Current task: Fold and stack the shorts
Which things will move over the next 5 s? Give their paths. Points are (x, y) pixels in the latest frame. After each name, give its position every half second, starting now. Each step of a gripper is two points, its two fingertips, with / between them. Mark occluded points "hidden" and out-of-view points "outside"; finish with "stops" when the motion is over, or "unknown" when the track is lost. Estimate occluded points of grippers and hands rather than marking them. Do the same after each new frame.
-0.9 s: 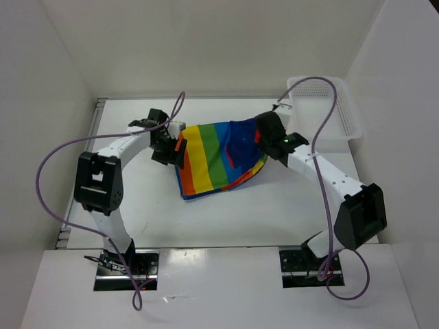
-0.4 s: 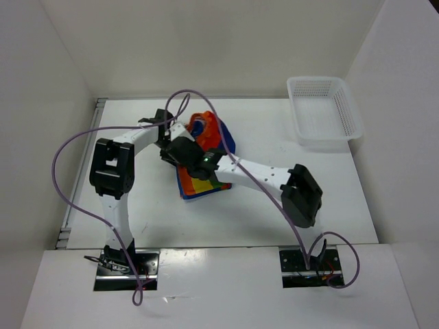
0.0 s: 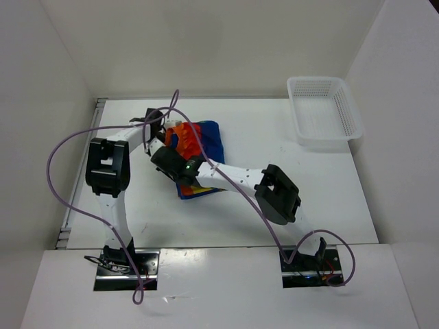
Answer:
rainbow striped shorts: (197, 158) (195, 160) (193, 161) (192, 160) (191, 161) (190, 164) (190, 165) (190, 164) (188, 164) (191, 166) (193, 167)
robot's left gripper: (173, 163)/(181, 164) (145, 156)/(158, 154) (150, 134)/(163, 136) (165, 166)/(178, 168) (174, 166)/(174, 166) (169, 178)/(170, 178) (161, 181)/(172, 180) (155, 136)/(169, 138) (161, 147)/(167, 147) (162, 139)/(170, 140) (156, 136)/(170, 138)
robot's right gripper: (177, 170)/(178, 169) (161, 182)/(173, 168) (203, 175)/(217, 168) (211, 188)/(224, 183) (218, 185)/(219, 185) (212, 189)/(222, 187) (211, 172)/(228, 166) (213, 187)/(227, 185) (217, 189)/(217, 189) (224, 193)/(227, 193) (213, 154)/(230, 151)

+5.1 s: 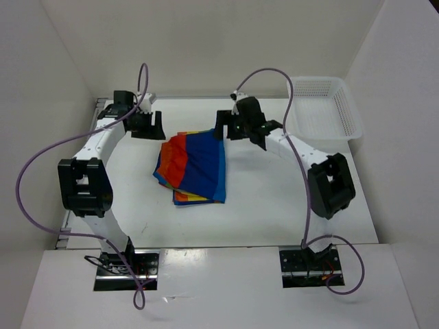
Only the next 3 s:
robot's left gripper: (151, 137)/(166, 139) (156, 177)/(167, 177) (163, 178)/(164, 178) (160, 179)/(168, 179) (137, 147)/(154, 148) (99, 146)/(123, 144) (96, 144)/(120, 142)
robot's right gripper: (212, 136)/(230, 134) (214, 142)/(227, 143) (218, 142)/(220, 142) (217, 138)/(231, 141) (248, 125)/(270, 129) (282, 139)/(304, 146) (285, 145)/(308, 152)

